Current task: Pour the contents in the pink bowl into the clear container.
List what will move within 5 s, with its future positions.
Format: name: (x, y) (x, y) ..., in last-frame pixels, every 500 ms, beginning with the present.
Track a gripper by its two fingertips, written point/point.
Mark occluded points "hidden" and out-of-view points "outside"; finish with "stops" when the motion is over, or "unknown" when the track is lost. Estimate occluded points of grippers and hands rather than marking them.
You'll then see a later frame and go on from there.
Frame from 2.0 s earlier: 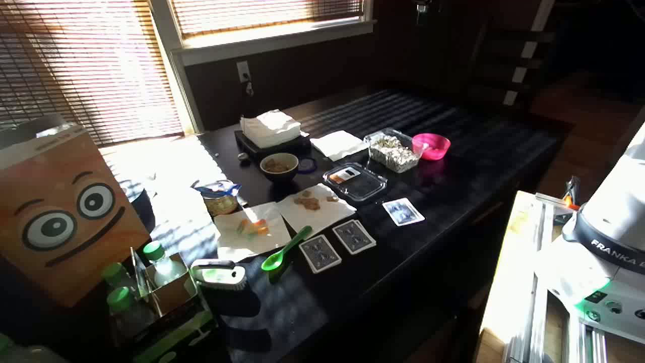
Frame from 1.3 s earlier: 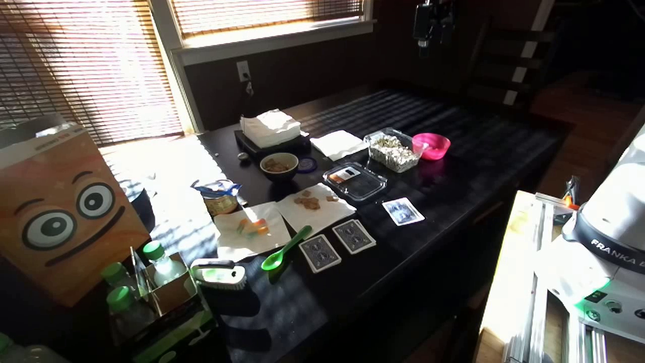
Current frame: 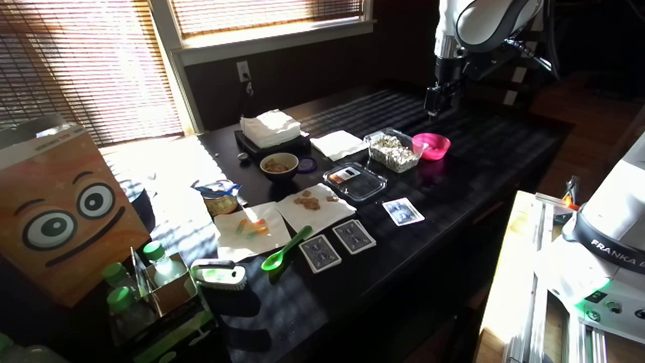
gripper: (453, 106)/(434, 120) (458, 118)/(438, 131) (458, 131)/(437, 141) (457, 134)/(434, 141) (452, 137)/(428, 143) (453, 138)/(430, 142) (447, 144)/(433, 146) (440, 146)/(438, 146) (441, 141)/(439, 141) (446, 121)/(444, 121) (447, 116)/(440, 117)

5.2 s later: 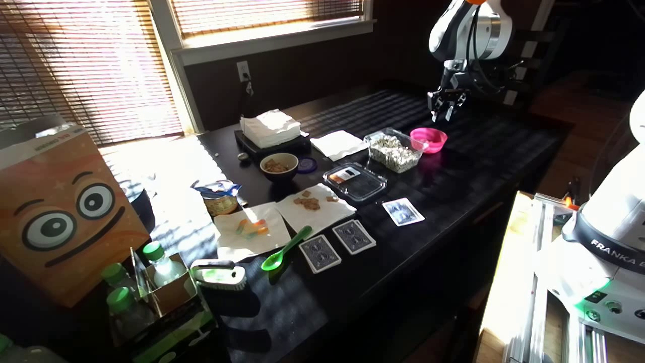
pink bowl: (428, 140) (428, 140) (428, 140) (428, 140) (428, 140) (430, 138) (432, 133) (434, 126) (434, 121) (434, 117) (433, 115)
gripper: (447, 119)/(435, 120) (452, 123)/(430, 126) (453, 130)/(430, 133) (453, 130)/(430, 133) (448, 135)/(433, 137) (444, 138)/(442, 138) (447, 131)/(446, 131) (447, 123)/(446, 123) (450, 121)/(449, 121) (449, 116)/(448, 116) (449, 114)/(448, 114)

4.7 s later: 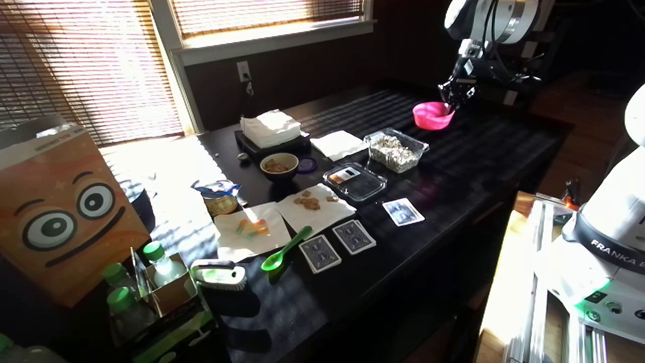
pink bowl: (433, 116) (433, 115) (432, 114) (425, 107) (415, 102) (409, 97) (407, 94) (404, 93) (400, 93) stops
gripper: (449, 115)/(448, 114) (449, 114)/(448, 114) (449, 114)/(448, 114) (441, 106)/(440, 106) (429, 100)/(428, 100) (425, 87)/(424, 88) (423, 86)/(423, 87) (419, 84)/(418, 84) (410, 81)/(410, 81) (409, 78)/(408, 79) (406, 76)/(405, 77)

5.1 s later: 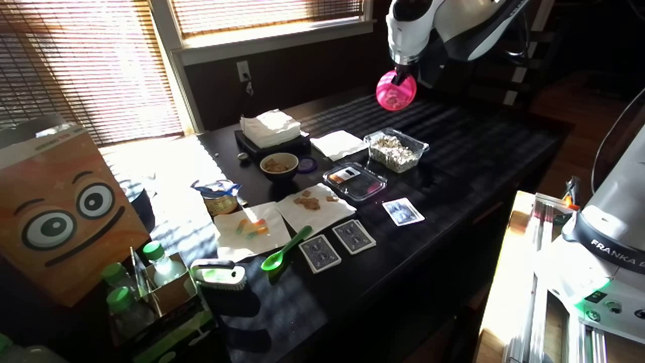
gripper: (403, 74)/(403, 75) (399, 74)/(399, 75) (401, 70)/(401, 71) (400, 69)/(399, 70) (398, 63)/(398, 64) (397, 61)/(396, 62) (397, 60)/(397, 61) (399, 58)/(399, 59) (398, 58)/(398, 60) (398, 63)/(398, 64) (402, 74)/(401, 75)

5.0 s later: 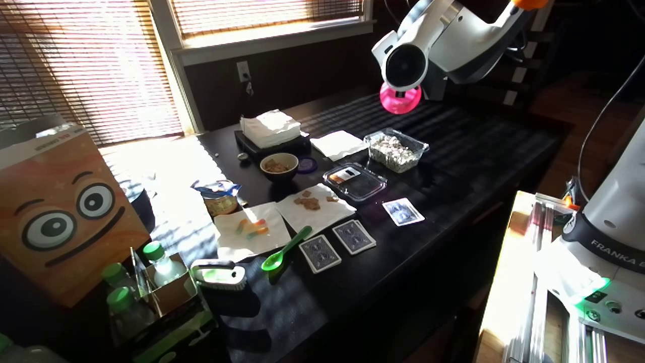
pink bowl: (400, 94) (401, 101) (401, 108) (395, 112) (389, 116) (388, 118) (394, 121) (400, 124) (403, 120) (410, 122) (415, 130)
gripper: (402, 74)/(401, 75) (407, 82)/(407, 83) (411, 95)/(410, 95) (408, 103)/(408, 104) (404, 110)/(403, 111) (404, 114)/(403, 114) (411, 118)/(410, 118) (418, 123)/(417, 123) (420, 123)/(419, 122) (426, 126)/(425, 125) (432, 133)/(431, 133)

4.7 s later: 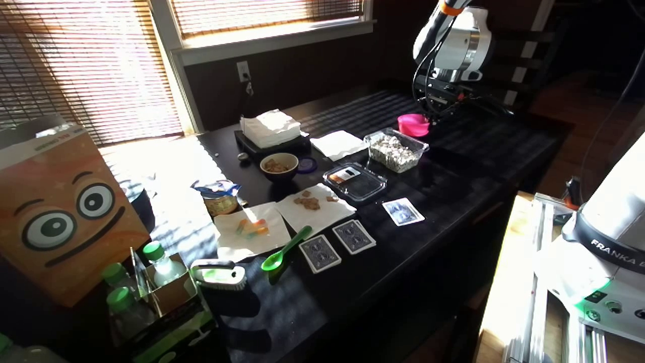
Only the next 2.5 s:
gripper: (429, 129)/(428, 129) (433, 135)/(430, 134) (439, 127)/(424, 120) (448, 105)/(422, 101) (438, 89)/(411, 91) (428, 86)/(402, 92)

